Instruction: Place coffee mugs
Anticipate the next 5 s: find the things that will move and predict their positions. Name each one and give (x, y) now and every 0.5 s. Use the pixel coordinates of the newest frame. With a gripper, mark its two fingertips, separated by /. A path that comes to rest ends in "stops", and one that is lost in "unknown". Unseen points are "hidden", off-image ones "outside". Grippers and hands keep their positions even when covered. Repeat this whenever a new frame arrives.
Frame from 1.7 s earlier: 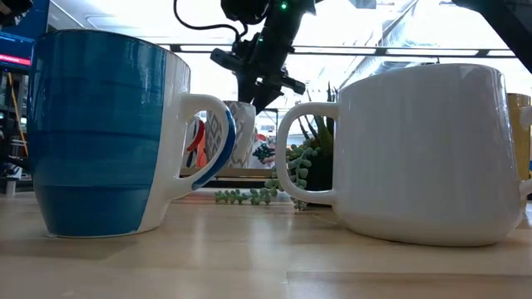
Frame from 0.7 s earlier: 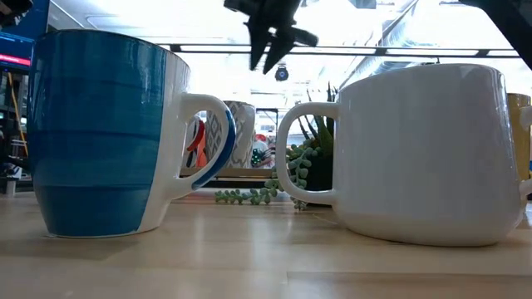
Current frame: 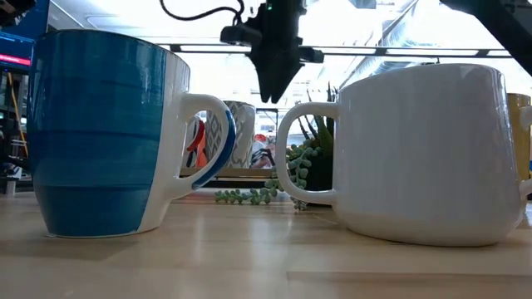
robot's left gripper: outside outside outside outside outside outside outside outside outside (34, 20)/outside outside
robot's right gripper: (268, 101)/(274, 102) (264, 111)/(269, 111) (256, 110)/(262, 111) (247, 108)/(253, 109) (242, 107)/(248, 108) (269, 106)/(274, 107) (298, 30)/(302, 31) outside (446, 75)/(448, 77) (464, 89)/(465, 95) (469, 97)/(472, 103)

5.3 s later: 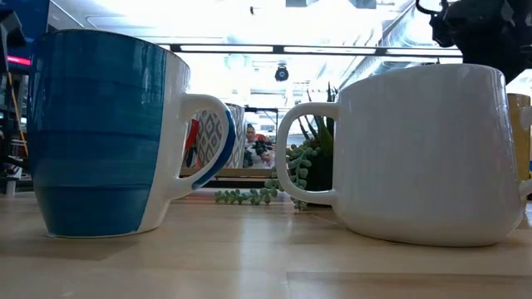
yellow mug: (494, 153) (494, 153) (494, 153) (490, 148) (434, 68) (342, 35) (295, 52) (302, 82) (313, 97) (315, 118) (315, 133)
robot's left gripper: outside outside outside outside (2, 45)/outside (12, 45)/outside (15, 45)/outside (15, 45)/outside (7, 44)/outside (7, 40)/outside (17, 40)/outside
robot's right gripper: (464, 102)/(475, 108) (475, 129)/(480, 130) (476, 156)/(480, 153) (468, 153)/(469, 153) (422, 85)/(422, 85) (336, 32)/(336, 32) (300, 67)/(300, 67) (302, 89)/(302, 89) (304, 94)/(304, 94) (299, 119)/(299, 119) (292, 126)/(292, 126)

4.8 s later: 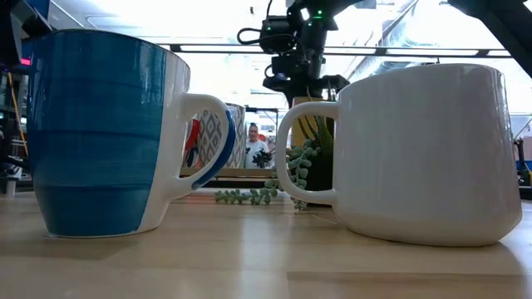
yellow mug: (316, 132) (314, 134) (310, 133) (304, 132) (304, 133) (300, 135) stops
robot's left gripper: (8, 40)/outside (18, 40)/outside (18, 40)/outside (18, 39)/outside (17, 39)/outside (16, 39)/outside (16, 39)/outside (16, 40)/outside outside outside outside
robot's right gripper: (297, 127)/(297, 127) (291, 128)/(291, 128) (287, 127)/(287, 127) (280, 124)/(280, 124) (282, 132)/(282, 132) (284, 134)/(276, 132) (282, 114)/(275, 113) (306, 86)/(300, 88) (304, 79)/(302, 83) (323, 7)/(322, 14) outside/(342, 7)

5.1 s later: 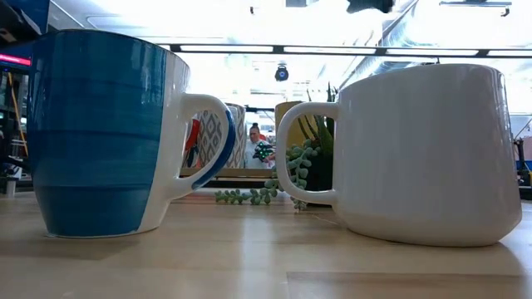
yellow mug: (300, 135) (300, 135) (300, 135) (295, 135) (287, 136) (282, 137) (277, 138) stops
robot's right gripper: (348, 4)/(347, 13) (340, 81)/(344, 86) (333, 112)/(338, 113) (323, 120)/(328, 121) (306, 124)/(312, 126) (303, 129)/(308, 130) (299, 127)/(305, 128) (294, 125)/(300, 126) (310, 116)/(316, 116) (289, 13)/(290, 22) (401, 26)/(395, 37)

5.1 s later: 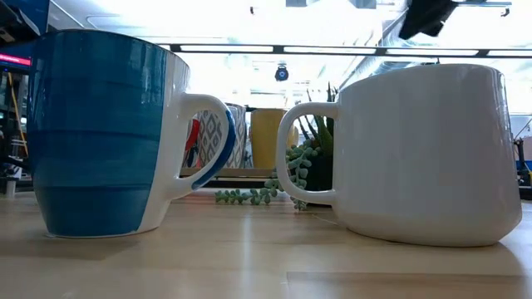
blue and white mug: (115, 134) (115, 134) (115, 134) (115, 134) (115, 134) (115, 134) (115, 134) (115, 134) (113, 133) (105, 129) (120, 68)
robot's left gripper: outside outside outside outside outside outside (173, 51)/(153, 36) (184, 65)/(166, 53) (179, 112)/(157, 109) (171, 118)/(159, 116) (164, 91)/(163, 91)
robot's right gripper: (405, 25)/(401, 37) outside outside outside outside/(426, 2) (441, 0)/(429, 18) outside/(440, 12) outside/(441, 11) outside/(442, 10) stops

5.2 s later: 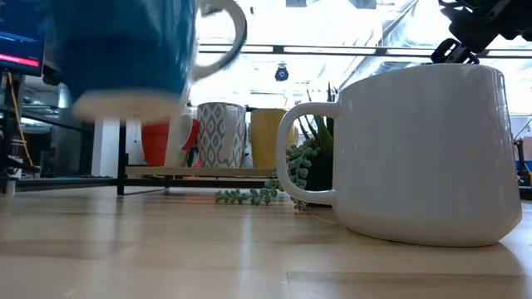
blue and white mug: (133, 29) (243, 8) (289, 28) (288, 61) (286, 95) (279, 122) (274, 126) (273, 126) (273, 127) (279, 131) (283, 134)
robot's left gripper: (172, 32)/(172, 32) (242, 8)/(242, 8) (284, 25)/(284, 25) (291, 70)/(291, 70) (289, 83)/(289, 83) (290, 105)/(290, 105) (287, 110)/(287, 110) (287, 110)/(287, 110) (288, 110)/(288, 110) (294, 109)/(294, 109) (295, 115)/(295, 115)
robot's right gripper: outside/(445, 9) outside/(437, 12) outside/(436, 12) outside/(436, 12) outside/(437, 14) outside/(437, 18) outside/(437, 18) outside/(437, 17) stops

